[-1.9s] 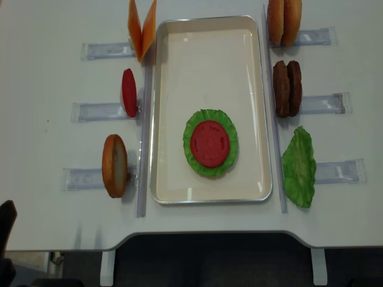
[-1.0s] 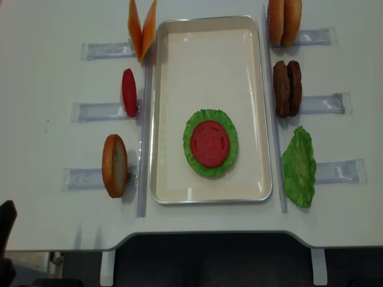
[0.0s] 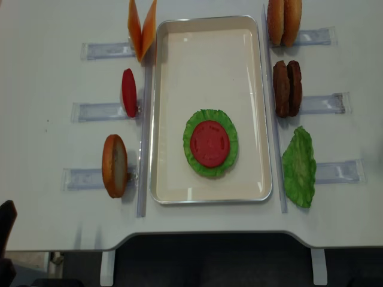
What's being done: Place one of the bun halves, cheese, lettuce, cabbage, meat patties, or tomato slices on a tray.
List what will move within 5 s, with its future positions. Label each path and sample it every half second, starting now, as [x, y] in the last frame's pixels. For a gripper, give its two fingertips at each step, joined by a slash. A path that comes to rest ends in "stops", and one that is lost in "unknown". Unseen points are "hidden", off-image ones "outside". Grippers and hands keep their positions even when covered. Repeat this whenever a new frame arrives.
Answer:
right gripper: outside outside [355, 42]/[382, 45] [336, 49]/[364, 51] [303, 59]/[332, 61] [273, 68]/[304, 69] [256, 71]/[287, 70] [261, 69]/[292, 67] [263, 68]/[293, 65] [262, 80]/[291, 78] [262, 84]/[291, 81]

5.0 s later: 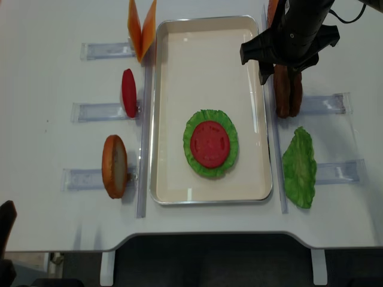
brown meat patty: [282, 89] [281, 88] [281, 88] [281, 87] [281, 87] [282, 87] [285, 81] [277, 77] [240, 93] [201, 119] [193, 123]
right gripper: [262, 84]/[291, 81] [262, 86]/[291, 83] [263, 87]/[291, 84] [268, 85]/[290, 83] [273, 84]/[289, 83] [278, 83]/[290, 82] [282, 74]/[291, 73] [275, 69]/[284, 69] [240, 85]/[248, 87] [203, 111]/[211, 114] [198, 115]/[204, 119]

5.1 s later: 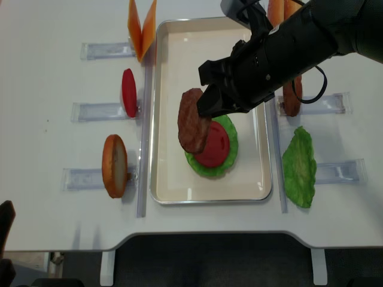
brown meat patty: [194, 121] [188, 131] [199, 121] [200, 127] [202, 133] [203, 138] [204, 139] [204, 138] [204, 137] [206, 138] [208, 139]
right gripper: [200, 113]/[206, 117] [194, 123]/[200, 127] [206, 114]/[211, 118] [208, 119]/[213, 124] [209, 124]/[214, 129] [211, 129]/[215, 134] [211, 129]/[216, 134] [212, 129]/[217, 134] [212, 126]/[221, 131] [215, 123]/[230, 128] [225, 111]/[245, 115]

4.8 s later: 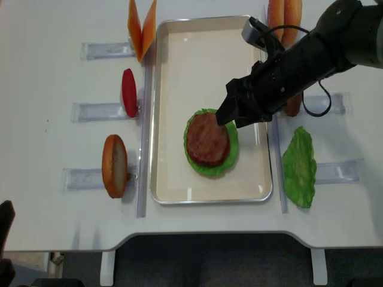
right gripper: [219, 122]/[238, 126] [236, 89]/[259, 91] [275, 67]/[302, 65] [333, 52]/[356, 51] [371, 50]/[382, 51] outside outside outside outside outside outside

